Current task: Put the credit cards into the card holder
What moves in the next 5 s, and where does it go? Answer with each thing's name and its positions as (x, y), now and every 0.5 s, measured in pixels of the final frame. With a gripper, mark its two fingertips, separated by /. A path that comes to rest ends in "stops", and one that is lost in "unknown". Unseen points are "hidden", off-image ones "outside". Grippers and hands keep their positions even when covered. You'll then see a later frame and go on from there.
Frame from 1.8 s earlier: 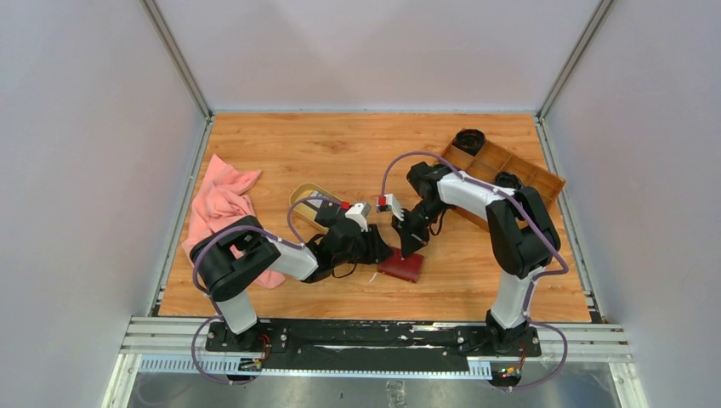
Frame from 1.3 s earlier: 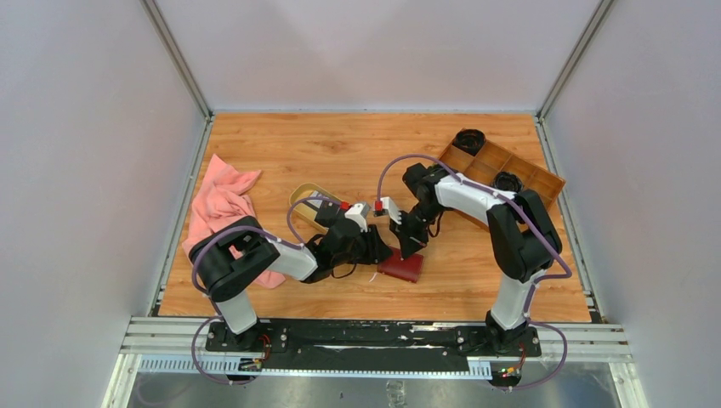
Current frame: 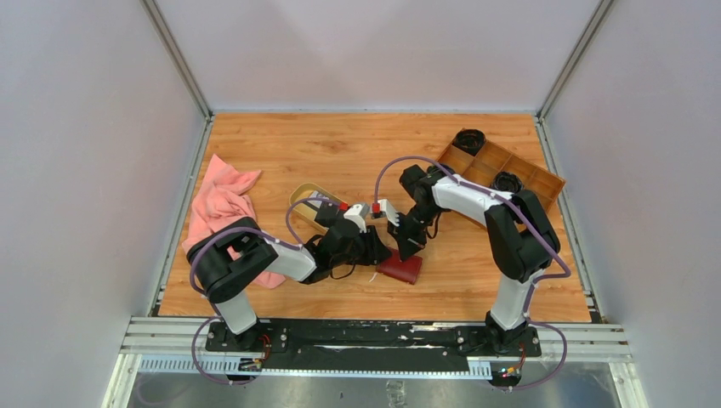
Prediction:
robot's left gripper: (382, 252)/(390, 253) (382, 252)/(390, 253) (381, 253)/(390, 253) (381, 253)/(389, 253) (380, 253)/(388, 254) (376, 255)/(385, 256) (374, 255)/(384, 257) (360, 224)/(383, 241) (387, 224)/(396, 241) (395, 234)/(400, 243) (395, 238)/(399, 245)
robot's right gripper: (402, 260)/(402, 260) (401, 262)/(401, 262) (401, 265)/(401, 265) (402, 266)/(402, 266) (403, 263)/(403, 263) (402, 256)/(402, 253) (404, 247)/(401, 232) (411, 256)/(411, 253) stops

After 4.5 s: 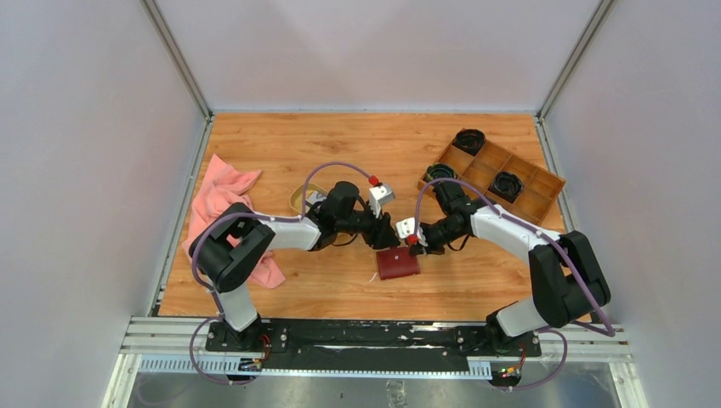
robot's left gripper: (395, 234)/(400, 243) (395, 238)/(399, 244) (397, 237)/(399, 241) (397, 239)/(398, 240) (395, 237)/(397, 238) (396, 238)/(397, 238) (395, 249)/(395, 249) (395, 251)/(395, 251) stops

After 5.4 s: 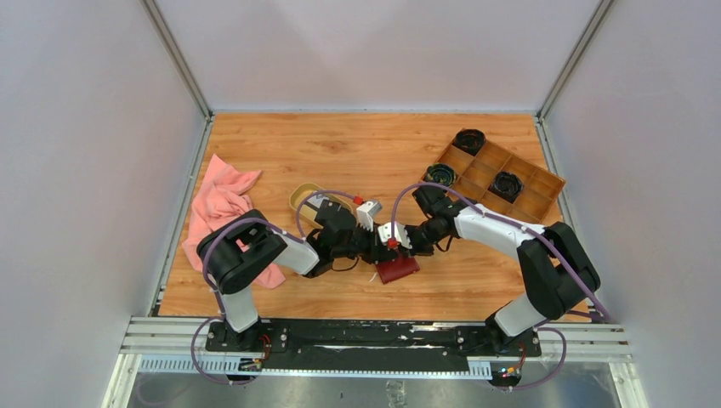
robot's left gripper: (398, 255)/(398, 255) (398, 256)/(399, 256) (398, 257)/(398, 258) (397, 258)/(397, 259) (397, 259)/(397, 259) (396, 261)/(397, 261) (396, 261)/(396, 261) (396, 263)/(396, 263) (396, 263)/(396, 263) (397, 268)/(397, 268) (384, 270)/(392, 273)

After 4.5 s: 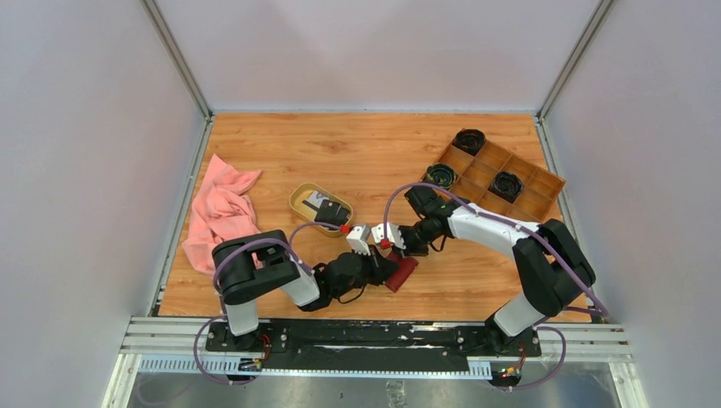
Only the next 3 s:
dark red card holder: (397, 271) (388, 273) stops
robot's left gripper: (397, 268)/(397, 268) (382, 270)/(391, 273) (355, 249)/(375, 261) (302, 176)/(334, 189) (285, 181)/(318, 194) (283, 187)/(315, 203) (287, 192)/(316, 211)
robot's right gripper: (399, 257)/(399, 257) (398, 264)/(395, 250) (405, 243)/(404, 225) (474, 183)/(500, 161) (488, 158)/(520, 144) stops

